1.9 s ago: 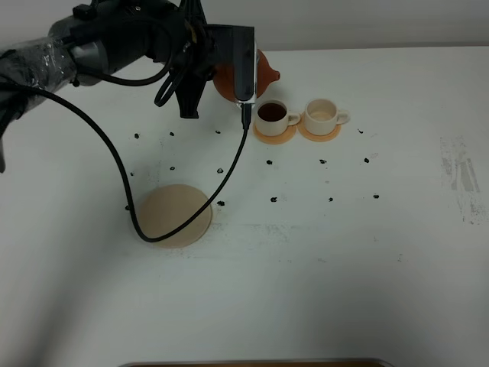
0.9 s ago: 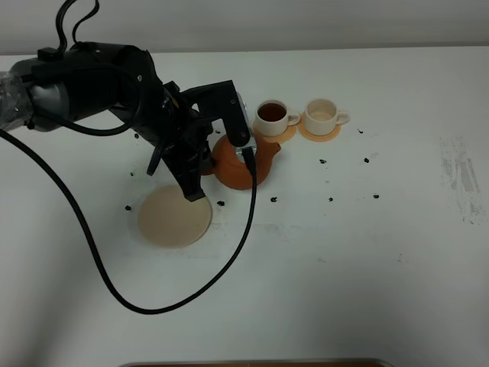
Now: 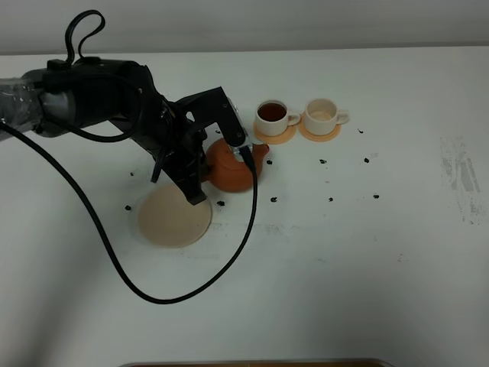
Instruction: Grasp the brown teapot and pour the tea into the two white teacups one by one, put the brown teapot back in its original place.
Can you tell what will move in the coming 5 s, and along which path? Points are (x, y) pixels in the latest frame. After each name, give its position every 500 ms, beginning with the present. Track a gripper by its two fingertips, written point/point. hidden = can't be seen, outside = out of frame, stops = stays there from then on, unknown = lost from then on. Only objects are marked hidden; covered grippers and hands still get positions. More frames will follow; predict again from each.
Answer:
brown clay teapot: (232, 164) (252, 122) (272, 80) (285, 58) (288, 62) (292, 64) (295, 67) (294, 67) (295, 66) stops
black robot gripper: (206, 179)/(202, 172) (224, 133)/(222, 125) (243, 86)/(242, 79) (255, 60)/(255, 53) (258, 60)/(260, 52) (262, 59)/(265, 51) (267, 57)/(271, 51) (267, 55)/(272, 48) (270, 53)/(275, 47) stops

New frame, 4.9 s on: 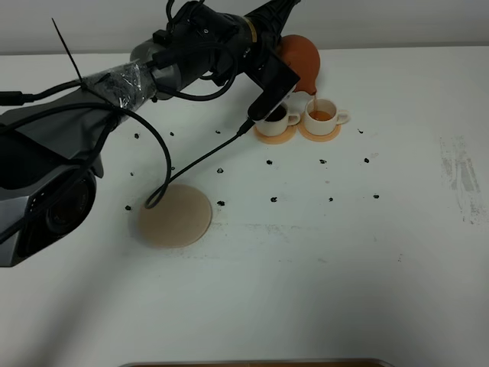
brown clay teapot: (294, 63) (296, 63) (300, 61) (300, 60) (298, 61) (302, 61) (306, 61) (309, 60) (307, 63) (306, 66) (309, 73)
black robot gripper: (270, 50)/(276, 44) (273, 48)/(279, 42) (277, 46)/(283, 41) (278, 44)/(283, 39) (278, 44)/(283, 39) (283, 44)/(288, 39) (287, 43)/(293, 38) (290, 43)/(296, 38) (289, 45)/(295, 41) (284, 49)/(289, 44) (281, 63)/(284, 57)

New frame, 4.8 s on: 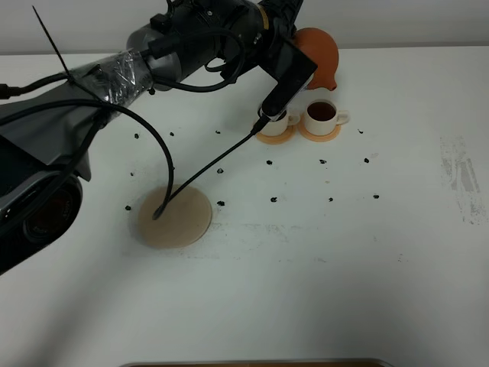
brown clay teapot: (310, 58) (307, 105) (303, 145) (273, 154) (236, 162) (199, 169) (172, 204) (164, 209) stops
black robot gripper: (283, 44)/(287, 38) (277, 103)/(278, 96) (274, 153)/(270, 146) (246, 169)/(242, 162) (210, 181)/(204, 175) (173, 194)/(167, 188) (149, 234)/(143, 229) (143, 239)/(136, 234) (147, 238)/(137, 232) (152, 232)/(130, 219) (122, 206)/(122, 175)

